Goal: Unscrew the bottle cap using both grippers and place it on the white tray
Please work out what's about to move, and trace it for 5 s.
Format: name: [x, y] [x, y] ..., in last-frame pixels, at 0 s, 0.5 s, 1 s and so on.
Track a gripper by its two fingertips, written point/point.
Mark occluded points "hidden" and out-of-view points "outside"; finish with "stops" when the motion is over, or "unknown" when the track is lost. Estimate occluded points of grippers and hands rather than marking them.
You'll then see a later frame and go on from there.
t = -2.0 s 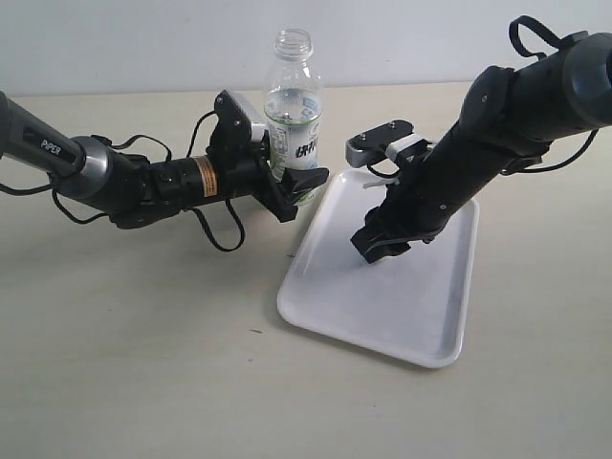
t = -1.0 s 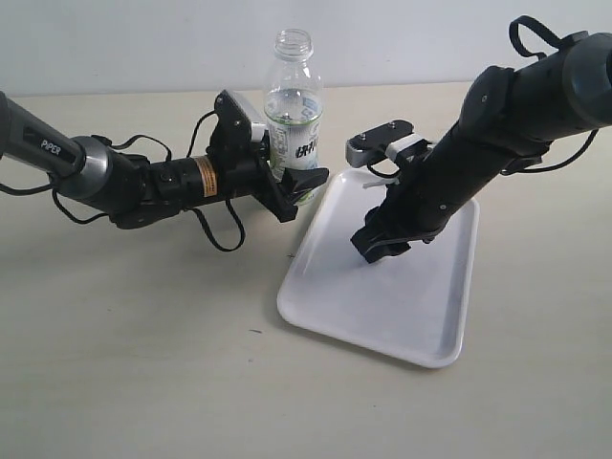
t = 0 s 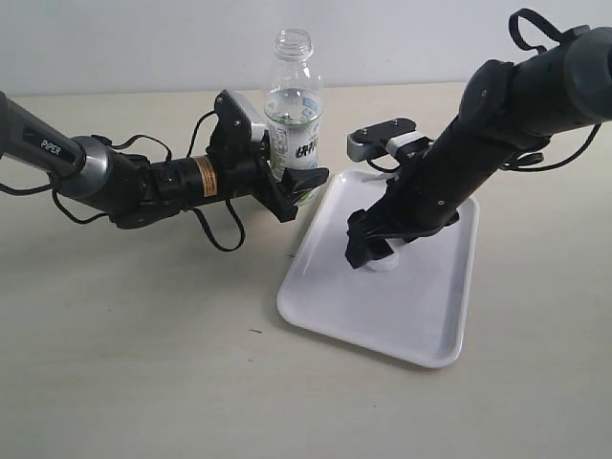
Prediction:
clear plastic bottle with green and white label: [293, 120] [290, 120] [287, 120] [284, 120] [276, 118] stops
robot's left gripper: [303, 143]/[328, 175] [302, 144]/[328, 172] [294, 137]/[334, 172] [276, 124]/[317, 159] [253, 120]/[282, 153] [166, 111]/[192, 131] [162, 135]/[183, 143] [166, 126]/[167, 126] [116, 80]/[116, 78] [53, 104]/[53, 104] outside
robot's right gripper: [350, 262]/[399, 239] [346, 220]/[401, 200] [348, 207]/[403, 186] [348, 207]/[403, 185] [348, 204]/[403, 182] [349, 200]/[408, 183] [364, 184]/[410, 176] [404, 150]/[405, 150] [516, 105]/[517, 104] [582, 138]/[582, 138] [589, 155]/[589, 155]

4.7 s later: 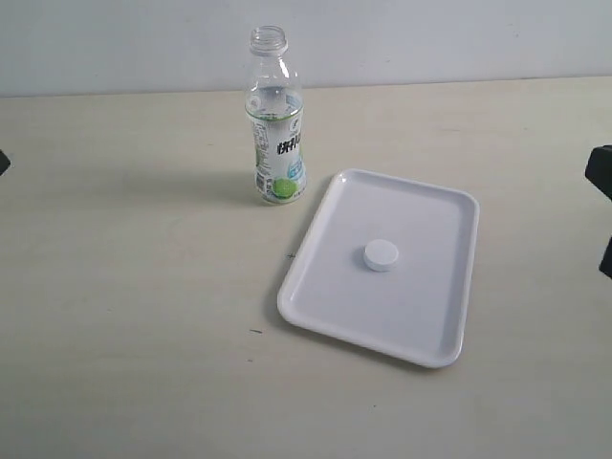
robot's left gripper: [19, 159]/[20, 159] outside outside outside outside outside outside outside outside outside outside
robot's right gripper: [586, 160]/[587, 160] [581, 155]/[581, 155] [578, 155]/[578, 155] outside outside outside outside stops

